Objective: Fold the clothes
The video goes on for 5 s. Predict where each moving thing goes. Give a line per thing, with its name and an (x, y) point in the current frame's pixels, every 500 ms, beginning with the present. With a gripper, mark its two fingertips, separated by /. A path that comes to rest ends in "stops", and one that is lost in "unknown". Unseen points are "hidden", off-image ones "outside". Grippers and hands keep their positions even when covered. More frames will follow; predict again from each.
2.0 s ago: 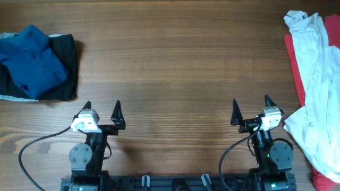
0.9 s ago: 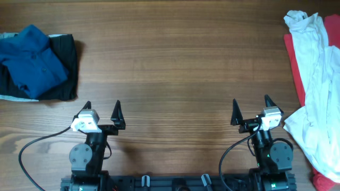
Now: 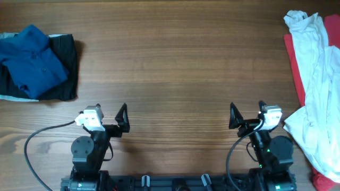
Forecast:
white t-shirt: (319, 95) (319, 95) (319, 95) (319, 95) (319, 95) (319, 95) (319, 94) (305, 75) (255, 82) (242, 83) (242, 83)
red shirt: (320, 91) (320, 91) (320, 91) (320, 91) (320, 91) (320, 91) (320, 91) (321, 89) (320, 86) (317, 84) (317, 84)
robot's left gripper: (99, 105)/(124, 105) (109, 115)/(132, 111) (114, 120)/(136, 115) (113, 119)/(135, 114) (113, 119)/(135, 114) (113, 119)/(135, 114) (113, 118)/(135, 113) (113, 118)/(135, 113) (113, 119)/(135, 114) (113, 116)/(135, 111) (128, 93)/(149, 89)
robot's right gripper: (233, 104)/(259, 102) (237, 105)/(264, 107) (261, 100)/(280, 121) (289, 109)/(302, 133) (283, 116)/(297, 136) (288, 125)/(292, 129) (290, 120)/(290, 120) (264, 88)/(264, 88) (179, 82)/(180, 82) (185, 54)/(210, 56) (235, 81)/(264, 87)

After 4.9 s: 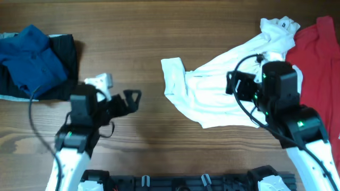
white t-shirt: (242, 83) (242, 83) (242, 83) (242, 82) (242, 81) (239, 79) (231, 75) (189, 71) (162, 69) stops
robot's left gripper: (118, 97)/(139, 93) (158, 97)/(178, 95) (175, 99)/(179, 99) (161, 82)/(161, 82) (116, 77)/(121, 73) (159, 94)/(175, 89) (176, 93)/(176, 93) (91, 61)/(106, 49) (148, 111)/(167, 102) (168, 120)/(189, 111) (156, 108)/(156, 108)
robot's right gripper: (230, 74)/(258, 79) (240, 88)/(269, 97) (241, 89)/(269, 100) (242, 89)/(271, 100) (245, 91)/(273, 103) (245, 92)/(274, 104) (245, 92)/(274, 104) (245, 92)/(274, 104) (245, 92)/(274, 104) stops

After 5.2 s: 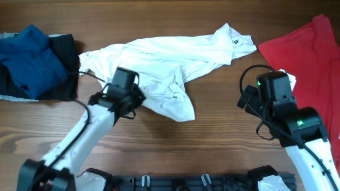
white t-shirt: (158, 68) (158, 68) (158, 68) (158, 69) (155, 72) (150, 77) (149, 78) (149, 79) (153, 79) (152, 82) (152, 82)
robot's left gripper: (138, 99)/(139, 98) (140, 118)/(158, 109) (149, 119)/(165, 109) (159, 108)/(159, 108) (132, 129)/(132, 129) (118, 134)/(118, 134) stops
robot's right gripper: (247, 94)/(276, 106) (246, 94)/(275, 106) (246, 94)/(275, 107) (246, 94)/(275, 107) (245, 93)/(273, 105) (215, 81)/(239, 88) (209, 77)/(224, 81) (217, 77)/(218, 77) (226, 35)/(248, 44) (241, 55)/(262, 65) (245, 60)/(254, 64)

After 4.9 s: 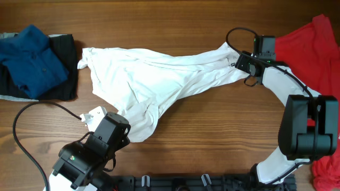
white t-shirt: (152, 82) (152, 82) (155, 82) (160, 91) stops
robot's left gripper: (116, 133)/(116, 133) (116, 132)/(116, 132) (117, 131)/(117, 131) (117, 127)/(118, 127) (118, 128)/(118, 128) (119, 128)/(119, 128) (119, 128)/(119, 128) (120, 126)/(120, 126) stops
robot's right gripper: (242, 60)/(256, 65) (241, 64)/(254, 69) (253, 69)/(254, 69) (252, 105)/(276, 113) (248, 105)/(271, 113) (246, 111)/(262, 116) (257, 111)/(257, 111) (243, 99)/(260, 112) (243, 104)/(253, 120) (263, 106)/(269, 121) (257, 112)/(262, 123)

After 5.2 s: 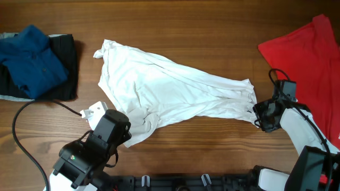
white t-shirt: (161, 93) (161, 93) (161, 93) (161, 93) (161, 93) (161, 93) (161, 93) (161, 93) (161, 93) (172, 96) (181, 102)
robot's left gripper: (118, 126)/(118, 125) (118, 126)/(119, 125) (118, 126)/(118, 125) (118, 126)/(119, 125) (118, 126)/(118, 125) (118, 126)/(119, 125) (118, 126)/(119, 125) (118, 126)/(119, 125) (117, 125)/(117, 125) (83, 92)/(83, 92) (21, 85)/(21, 85)
robot's right gripper: (258, 113)/(262, 122) (256, 110)/(264, 124) (255, 107)/(261, 118) (256, 97)/(264, 111) (261, 93)/(268, 107) (258, 98)/(266, 113) (256, 103)/(264, 116) (258, 109)/(259, 111) (259, 111)/(259, 111) (292, 82)/(292, 83) outside

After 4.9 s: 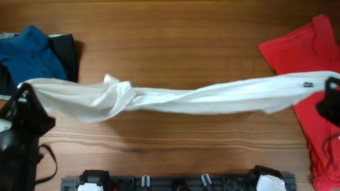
white t-shirt: (180, 98) (189, 121) (191, 74) (191, 27) (182, 49) (180, 69) (178, 78) (176, 83) (175, 80) stops
robot's left gripper: (26, 82)/(26, 82) (24, 76)/(24, 76) outside outside (106, 63)/(106, 63) (106, 108)/(106, 108) (88, 124)/(88, 124) (86, 112)/(86, 112) (91, 89)/(91, 89) (94, 87)/(95, 86) (86, 94)/(101, 84)
robot's right gripper: (334, 80)/(334, 80) outside (309, 7)/(309, 7) (330, 5)/(330, 5) (287, 64)/(287, 64) (275, 103)/(276, 103) (282, 120)/(282, 120) (279, 114)/(279, 114) (272, 94)/(272, 95) (264, 93)/(267, 95) (259, 93)/(269, 101)

